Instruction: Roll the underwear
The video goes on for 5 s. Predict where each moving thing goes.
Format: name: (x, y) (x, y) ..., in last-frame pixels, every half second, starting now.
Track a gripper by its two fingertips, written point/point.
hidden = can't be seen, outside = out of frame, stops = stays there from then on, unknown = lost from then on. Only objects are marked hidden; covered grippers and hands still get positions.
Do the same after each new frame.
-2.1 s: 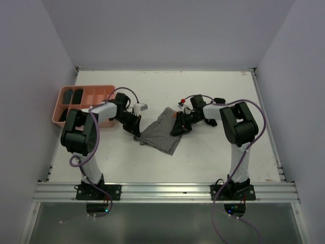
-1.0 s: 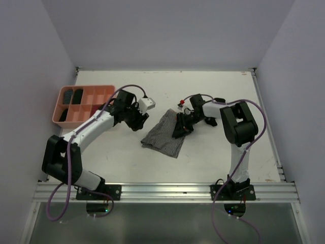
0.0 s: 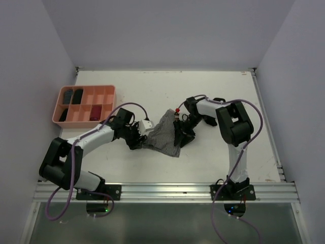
grey striped underwear: (166, 134) (164, 127) (164, 121) (165, 121) (165, 121) (165, 121) (165, 121) (165, 121) (166, 122) stops
robot's left gripper: (139, 140)/(142, 147) (142, 141)/(145, 146) (144, 134)/(147, 137) (143, 133)/(145, 136) stops
robot's right gripper: (175, 145)/(181, 146) (171, 137)/(176, 140) (172, 130)/(177, 133) (173, 131)/(177, 133) (171, 136)/(174, 138) (172, 139)/(172, 139) (172, 138)/(172, 138) (177, 135)/(177, 135) (178, 140)/(179, 140) (179, 140)/(179, 141) (179, 143)/(179, 143)

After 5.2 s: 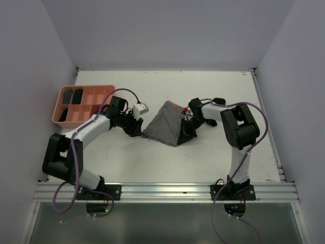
grey striped underwear: (166, 124) (166, 124) (166, 124) (165, 127) (162, 131) (159, 132) (159, 132) (160, 132) (161, 132) (160, 131) (159, 130)
robot's left gripper: (139, 130)/(142, 134) (152, 126)/(154, 127) (152, 132)/(153, 133) (148, 126)/(149, 127) (141, 122)/(143, 126) (155, 118)/(157, 121) (155, 120)/(157, 121) (150, 132)/(152, 136) (147, 137)/(149, 140) (141, 140)/(142, 146) (145, 142)/(144, 148)
robot's right gripper: (178, 144)/(178, 144) (175, 141)/(179, 142) (172, 104)/(174, 105) (178, 123)/(179, 124) (174, 125)/(177, 127) (170, 113)/(171, 115) (175, 118)/(177, 120) (171, 130)/(173, 131) (175, 138)/(177, 138) (164, 123)/(166, 122) (159, 128)/(161, 128)

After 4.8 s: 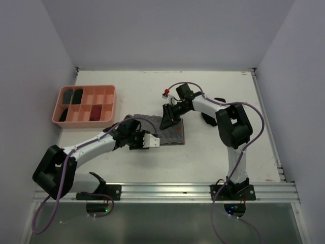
grey striped underwear: (159, 130) (159, 130) (159, 135) (161, 142) (161, 145) (161, 146) (161, 145) (160, 145) (162, 144) stops
robot's left gripper: (143, 140)/(143, 146) (145, 145)/(144, 150) (144, 149)/(144, 149) (143, 157)/(143, 157) (145, 155)/(145, 155) (147, 135)/(147, 135) (144, 132)/(144, 132) (148, 132)/(148, 132) (151, 131)/(151, 131) (153, 134)/(153, 134) (153, 136)/(153, 136)
robot's right gripper: (160, 128)/(162, 128) (157, 130)/(159, 131) (158, 141)/(160, 141) (155, 132)/(157, 132) (154, 136)/(156, 136) (154, 138)/(156, 138) (155, 140)/(157, 140) (162, 136)/(166, 134) (177, 141)/(184, 129) (167, 166)/(170, 149) (174, 163)/(177, 146)

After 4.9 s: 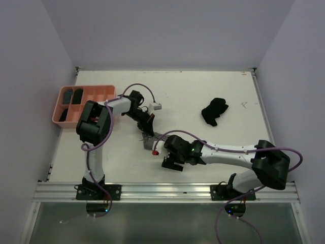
grey striped underwear: (164, 145) (163, 144) (164, 143) (163, 142) (159, 140) (156, 135) (155, 134) (156, 135) (159, 134) (160, 136) (159, 137)
robot's left gripper: (153, 136)/(153, 136) (153, 136)/(153, 136) (153, 136)/(153, 136) (149, 137)/(149, 137) (145, 133)/(146, 137) (143, 120)/(147, 133) (139, 106)/(145, 118) (140, 136)/(141, 141) (144, 125)/(147, 130) (149, 98)/(156, 108) (137, 114)/(146, 125)
robot's right gripper: (175, 164)/(178, 147) (181, 155)/(184, 144) (179, 143)/(180, 142) (183, 146)/(183, 146) (183, 140)/(184, 140) (183, 125)/(185, 124) (169, 136)/(171, 134) (172, 138)/(173, 136) (172, 139)/(173, 138) (168, 149)/(171, 148) (172, 134)/(175, 133)

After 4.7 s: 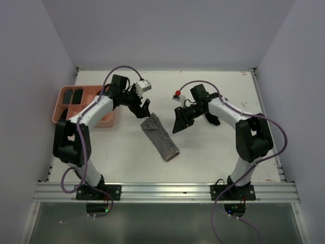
robot's left gripper: (142, 104)/(150, 115) (139, 129)/(148, 138) (151, 110)/(159, 118) (144, 98)/(154, 108) (149, 128)/(156, 137) (158, 115)/(166, 123) (162, 120)/(166, 123) (167, 122)/(167, 122) (168, 125)/(168, 125) (171, 123)/(172, 123) (167, 118)/(173, 122)
robot's right gripper: (172, 133)/(175, 132) (171, 146)/(174, 146) (160, 150)/(164, 152) (171, 122)/(173, 122) (169, 123)/(170, 123) (169, 123)/(170, 123) (168, 123)/(169, 123) (168, 123)/(169, 123) (170, 125)/(170, 126) (167, 128)/(168, 129) (165, 130)/(166, 131)

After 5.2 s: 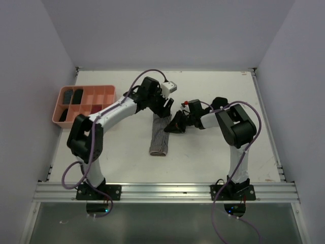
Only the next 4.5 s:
robot's left gripper: (162, 108)/(170, 115) (157, 140)/(162, 148) (157, 147)/(160, 152) (157, 146)/(160, 152) (159, 146)/(160, 149) (161, 146)/(161, 147) (162, 149)/(162, 149) (163, 152)/(163, 153) (163, 151)/(164, 154) (162, 141)/(167, 155)
robot's right gripper: (164, 130)/(165, 131) (163, 129)/(164, 130) (163, 128)/(165, 130) (169, 129)/(170, 130) (164, 143)/(166, 144) (162, 146)/(163, 147) (161, 146)/(163, 147) (168, 132)/(169, 134) (159, 126)/(160, 127) (157, 126)/(158, 127)

